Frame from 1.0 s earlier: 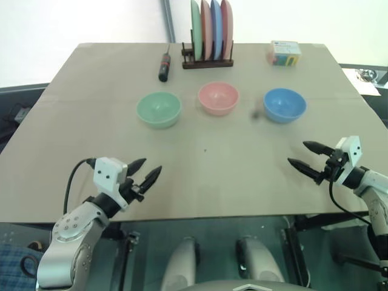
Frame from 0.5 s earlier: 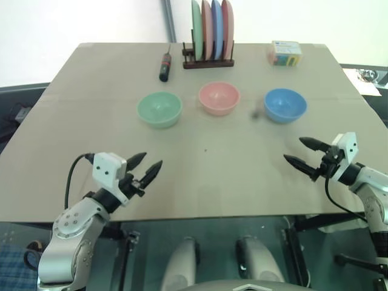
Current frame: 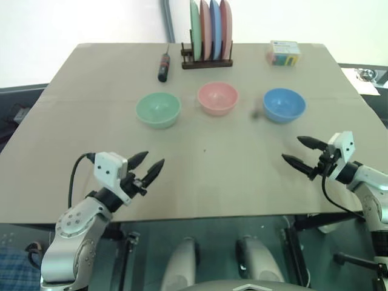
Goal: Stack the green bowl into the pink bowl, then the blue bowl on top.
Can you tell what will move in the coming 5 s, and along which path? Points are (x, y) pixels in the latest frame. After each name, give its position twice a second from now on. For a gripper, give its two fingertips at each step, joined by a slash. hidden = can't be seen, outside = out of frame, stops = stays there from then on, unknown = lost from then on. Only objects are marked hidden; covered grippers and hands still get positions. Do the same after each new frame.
pink bowl: (219, 99) (219, 98) (219, 97) (220, 97) (222, 101) (219, 130) (218, 142) stops
green bowl: (159, 110) (159, 110) (159, 110) (159, 110) (159, 110) (159, 110) (159, 110) (159, 110) (159, 110) (162, 104) (196, 100)
left gripper: (149, 152)/(165, 159) (155, 154)/(170, 161) (153, 159)/(169, 167) (151, 159)/(168, 166) (155, 158)/(172, 165) (158, 155)/(174, 164) (162, 154)/(177, 163) (163, 134)/(176, 143) (166, 110)/(176, 122) (173, 112)/(180, 118) (202, 115)/(207, 122)
right gripper: (297, 138)/(281, 155) (245, 113)/(236, 138) (214, 106)/(210, 129) (214, 108)/(211, 123) (219, 113)/(216, 121) (225, 141)/(224, 154) (221, 151)/(231, 176) (251, 124)/(249, 152) (285, 105)/(272, 132) (289, 101)/(275, 129) (286, 103)/(272, 131)

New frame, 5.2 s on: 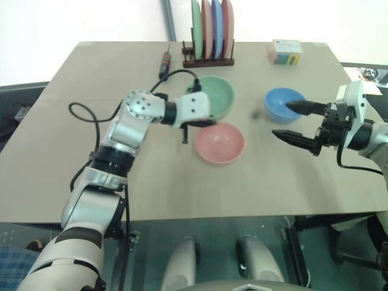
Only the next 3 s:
green bowl: (210, 98) (225, 134) (221, 139) stops
blue bowl: (284, 105) (284, 105) (284, 105) (285, 105) (283, 104) (255, 104) (215, 105)
left gripper: (213, 117)/(218, 123) (234, 135)/(230, 158) (204, 125)/(209, 151) (171, 128)/(186, 150) (157, 138)/(173, 160) (158, 138)/(175, 161) (162, 139)/(178, 162)
right gripper: (285, 104)/(272, 132) (287, 107)/(273, 133) (283, 105)/(269, 128) (279, 107)/(267, 124) (276, 113)/(267, 122) (253, 116)/(245, 125) (222, 122)/(214, 136)

